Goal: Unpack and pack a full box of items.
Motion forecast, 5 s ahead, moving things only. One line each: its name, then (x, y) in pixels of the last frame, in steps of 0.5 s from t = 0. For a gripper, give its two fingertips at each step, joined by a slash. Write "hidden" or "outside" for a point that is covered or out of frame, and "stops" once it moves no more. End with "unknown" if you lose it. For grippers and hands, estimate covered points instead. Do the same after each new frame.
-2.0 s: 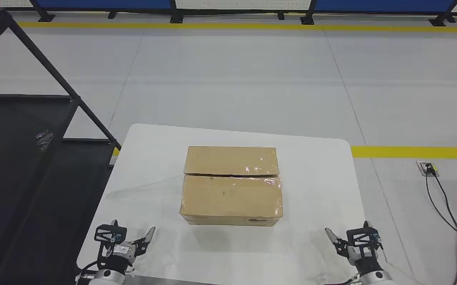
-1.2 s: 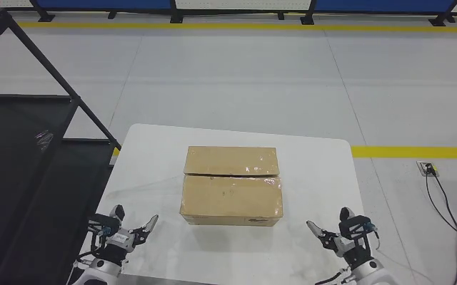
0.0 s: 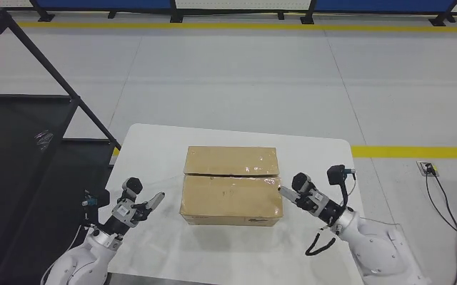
robot's left gripper: (134, 179)/(164, 195) (138, 175)/(163, 192) (140, 172)/(165, 189) (164, 198)/(186, 227) (169, 206)/(192, 236) (169, 207)/(192, 236) (169, 206)/(194, 235) (169, 206)/(194, 234) (170, 204)/(195, 232) (174, 202)/(199, 230) (174, 204)/(200, 232)
robot's right gripper: (279, 190)/(295, 178) (274, 182)/(279, 175) (289, 217)/(277, 195) (270, 272)/(270, 237) (270, 219)/(264, 209) (271, 206)/(263, 203) (265, 166)/(261, 182) (260, 146)/(260, 161) (254, 123)/(263, 136) (251, 121)/(262, 132) (247, 109)/(263, 125)

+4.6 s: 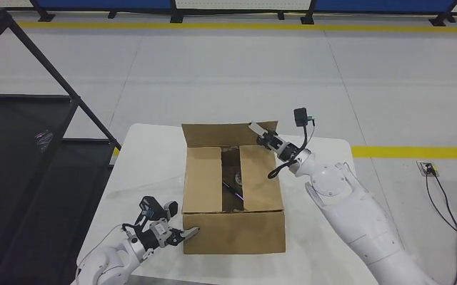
robot's left gripper: (174, 202)/(199, 230) (174, 205)/(199, 233) (172, 206)/(198, 234) (170, 204)/(196, 232) (156, 196)/(185, 219) (128, 190)/(155, 203) (133, 191)/(161, 207) (139, 193)/(168, 215) (153, 192)/(184, 217) (138, 183)/(169, 197) (116, 191)/(146, 199)
robot's right gripper: (250, 123)/(261, 134) (246, 109)/(263, 125) (248, 116)/(265, 134) (248, 122)/(265, 139) (246, 109)/(254, 127) (211, 156)/(228, 166) (203, 167)/(222, 179) (206, 144)/(214, 167) (183, 138)/(192, 158) (166, 162)/(174, 174) (202, 151)/(196, 160)

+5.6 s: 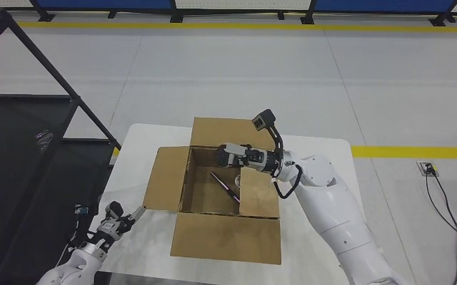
brown cardboard box: (229, 185) (229, 185) (229, 185) (229, 185) (229, 185) (229, 185) (232, 183) (235, 181) (238, 179) stops
metal rod with dark band: (230, 192) (230, 192) (230, 192) (230, 192) (230, 192) (230, 192) (231, 191) (234, 189) (237, 186) stops
round metal hub: (243, 182) (243, 182) (243, 182) (243, 182) (243, 182) (243, 182) (244, 181) hidden hidden hidden (253, 178)
robot's left gripper: (115, 204)/(145, 207) (110, 185)/(142, 196) (146, 169)/(179, 199) (216, 176)/(243, 196) (240, 185)/(263, 193) (258, 176)/(279, 191) (281, 178)/(307, 199) (292, 180)/(321, 201) (292, 174)/(320, 195) (248, 145)/(276, 172) (166, 145)/(194, 161)
robot's right gripper: (227, 146)/(216, 154) (239, 143)/(228, 152) (283, 149)/(263, 150) (329, 162)/(301, 159) (354, 164)/(322, 160) (357, 163)/(325, 162) (374, 167)/(338, 165) (383, 169)/(346, 169) (362, 167)/(332, 172) (369, 158)/(337, 162) (329, 157)/(312, 163)

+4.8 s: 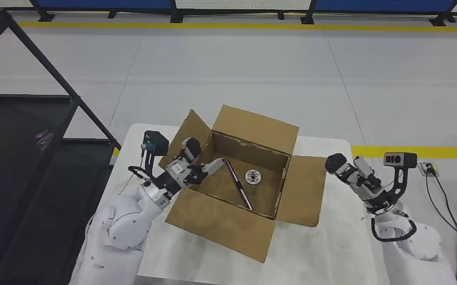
robot's left gripper: (195, 141)/(224, 162) (124, 151)/(151, 164) (135, 165)/(167, 174) (167, 162)/(168, 162) (169, 170)/(169, 171) (165, 183)/(166, 183) (154, 188)/(173, 195) (137, 191)/(163, 207) (98, 195)/(116, 210) stops
robot's right gripper: (360, 158)/(329, 157) (321, 159)/(305, 167) (325, 163)/(307, 173) (324, 168)/(307, 176) (324, 162)/(308, 170) (321, 156)/(308, 167) (316, 158)/(309, 173) (313, 148)/(309, 161) (246, 151)/(267, 153) (225, 170)/(257, 164) (229, 187)/(266, 175)

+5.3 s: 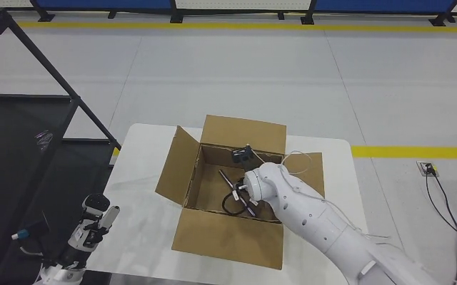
round metal hub: hidden hidden hidden (298, 156) (344, 185) (336, 197) (334, 198) (334, 198) hidden (334, 198) (334, 198)
robot's right gripper: (231, 188)/(267, 177) (235, 184)/(261, 178) (238, 176)/(252, 172) (287, 152)/(305, 154) (339, 177)/(356, 185) (332, 191)/(347, 198) (327, 191)/(346, 201) (333, 168)/(370, 191) (272, 146)/(317, 148) (214, 191)/(248, 167) (220, 195)/(249, 177)

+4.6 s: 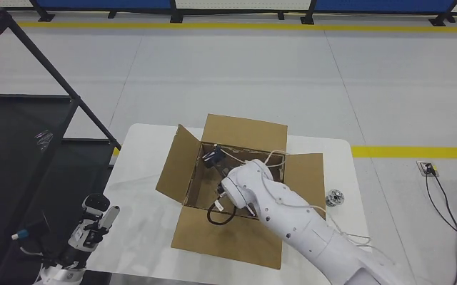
metal rod with dark band: (237, 193) hidden hidden hidden (234, 182) (253, 178) (283, 173) (311, 172) (327, 194) (342, 216) (341, 218)
robot's right gripper: (214, 193)/(247, 170) (223, 194)/(247, 180) (228, 193)/(244, 186) (232, 193)/(240, 190) (234, 184)/(235, 183) (230, 172)/(230, 171) (241, 170)/(242, 169) (323, 168)/(325, 168) (355, 215)/(356, 215) (346, 218)/(347, 219) (339, 212)/(349, 218)

